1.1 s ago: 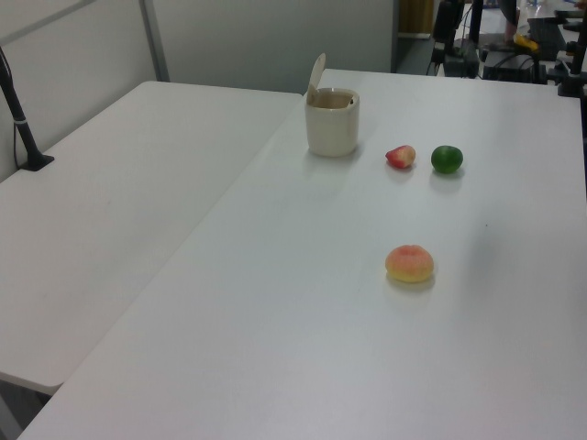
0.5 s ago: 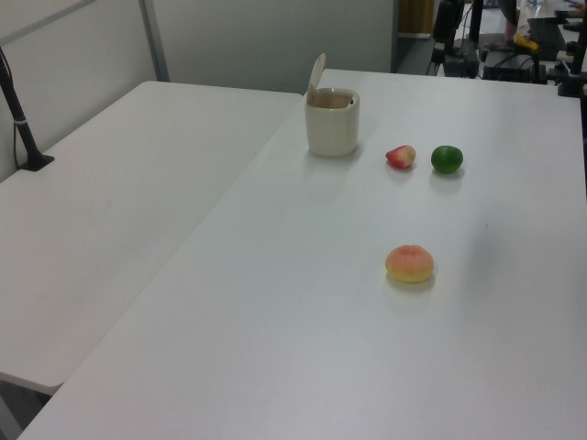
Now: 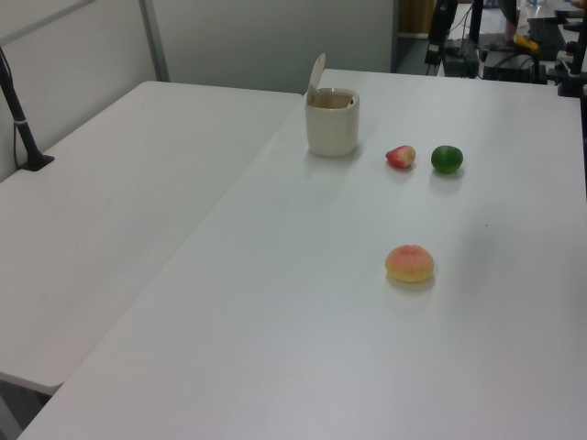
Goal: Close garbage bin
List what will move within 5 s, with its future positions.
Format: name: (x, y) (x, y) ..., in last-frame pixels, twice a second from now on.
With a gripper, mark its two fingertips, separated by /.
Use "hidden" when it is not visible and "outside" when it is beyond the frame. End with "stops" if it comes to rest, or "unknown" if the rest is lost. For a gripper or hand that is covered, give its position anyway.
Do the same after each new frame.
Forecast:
gripper: (435, 54)/(430, 63) (426, 60)/(426, 60) (395, 49)/(395, 49) (351, 32)/(350, 32) (324, 21)/(324, 21) (314, 32)/(314, 32) (311, 52)/(311, 52) (314, 63)/(314, 64) (326, 78)/(325, 78) (333, 92)/(333, 92) (334, 99)/(334, 99)

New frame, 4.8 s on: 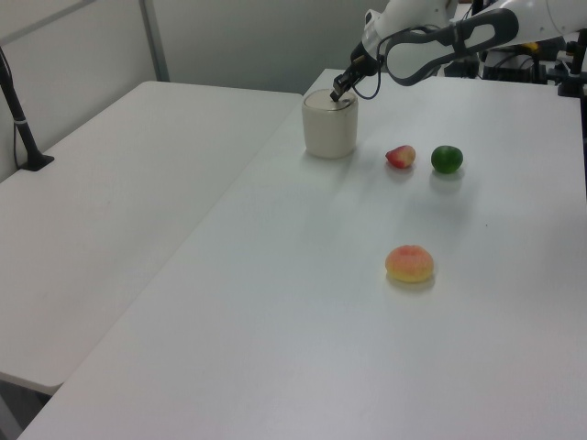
gripper: (334, 98)/(334, 98) (334, 100)/(334, 100) (335, 101)/(335, 101) (340, 98)/(340, 98) (356, 82)/(356, 82) (413, 51)/(397, 55) (444, 37)/(423, 40) (468, 31)/(450, 37) (459, 54)/(446, 67) (444, 66)/(435, 80) (440, 62)/(430, 76)

